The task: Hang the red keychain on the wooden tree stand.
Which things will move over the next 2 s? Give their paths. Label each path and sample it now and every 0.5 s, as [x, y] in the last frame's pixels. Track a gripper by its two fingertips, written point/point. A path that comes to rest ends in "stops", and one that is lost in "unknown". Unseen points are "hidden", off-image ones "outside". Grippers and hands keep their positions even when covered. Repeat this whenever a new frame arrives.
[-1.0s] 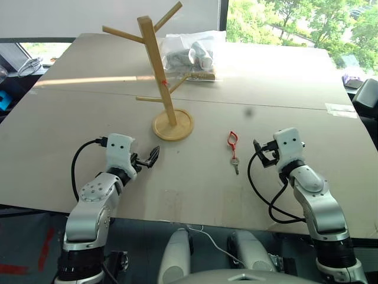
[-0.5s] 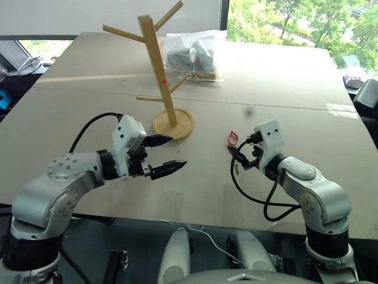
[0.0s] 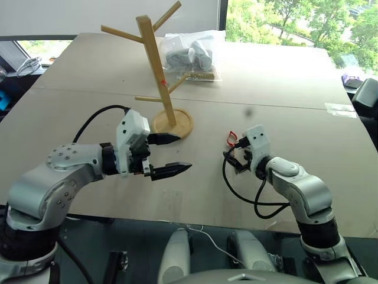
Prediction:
red keychain with key: [234, 151] [233, 151] [230, 141] [203, 113] [173, 93]
left gripper: [192, 164]/[181, 138] [192, 163]/[181, 137] [187, 156]/[175, 131] [169, 128]/[151, 110] [148, 105]/[126, 94]
right gripper: [224, 153]/[244, 148] [232, 149]/[235, 147] [229, 140]/[232, 138] [204, 115]/[207, 113] [175, 97]/[178, 93]

